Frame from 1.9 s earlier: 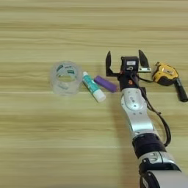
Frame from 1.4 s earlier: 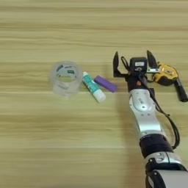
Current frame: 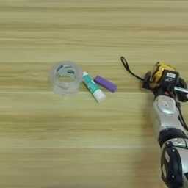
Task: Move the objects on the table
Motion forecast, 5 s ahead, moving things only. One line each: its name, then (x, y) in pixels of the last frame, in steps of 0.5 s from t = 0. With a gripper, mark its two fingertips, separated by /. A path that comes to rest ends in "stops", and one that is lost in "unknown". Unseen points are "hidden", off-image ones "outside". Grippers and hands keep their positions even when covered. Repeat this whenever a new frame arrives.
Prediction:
yellow and black tape measure: (165, 74) (166, 74) (166, 74) (166, 74) (151, 73) (132, 72) (123, 73) (129, 75) (134, 78) stops
black robot gripper: (150, 71)/(181, 78) (150, 72)/(181, 79) (152, 73)/(180, 79) (153, 73)/(179, 79) (139, 73)/(164, 76) (121, 73)/(145, 72) (112, 75)/(136, 71) (118, 78)/(142, 74) (121, 80)/(147, 77) (129, 71)/(159, 72) (147, 65)/(179, 71)

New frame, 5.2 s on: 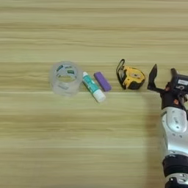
black marker: (179, 85) (179, 85) (179, 85) (179, 85) (179, 85) (178, 85) (173, 84) (169, 84) (157, 83) (145, 83) (145, 82)
black robot gripper: (156, 64)/(187, 71) (166, 76)/(187, 83) (175, 88)/(187, 94) (171, 89)/(187, 92) (166, 89)/(187, 90) (162, 89)/(187, 89) (164, 89)/(181, 89) (166, 90)/(174, 89) (154, 89)/(162, 89) (142, 89)/(151, 88) (137, 88)/(155, 88)

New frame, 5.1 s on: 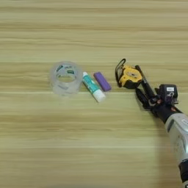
black robot gripper: (137, 88)/(155, 88) (135, 87)/(161, 85) (135, 78)/(163, 72) (119, 83)/(145, 72) (101, 88)/(125, 76) (90, 97)/(113, 84) (86, 101)/(108, 88) (85, 103)/(106, 89) (84, 103)/(104, 90) (83, 104)/(103, 91) (84, 101)/(103, 91)

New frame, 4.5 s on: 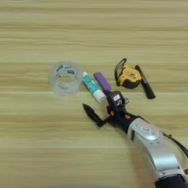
teal and white glue stick: (94, 87) (93, 87) (93, 87) (91, 87) (92, 87) (103, 77) (128, 71) (159, 72) (159, 75) (159, 78) (159, 81)
clear tape roll: (66, 78) (66, 78) (66, 78) (64, 79) (62, 80) stops
black robot gripper: (83, 104)/(103, 91) (84, 101)/(103, 91) (86, 99)/(102, 91) (88, 97)/(101, 91) (91, 96)/(101, 91) (102, 87)/(113, 83) (126, 81)/(138, 78) (155, 80)/(167, 80) (155, 83)/(167, 82) (155, 86)/(167, 85) (156, 89)/(167, 88)

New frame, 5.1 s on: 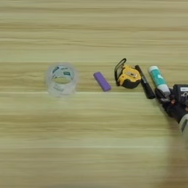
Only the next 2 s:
black marker: (145, 82) (145, 82) (144, 82) (142, 82) (142, 82)
black robot gripper: (156, 89)/(167, 88) (155, 88)/(168, 88) (152, 88)/(170, 87) (145, 87)/(173, 85) (152, 78)/(182, 78)

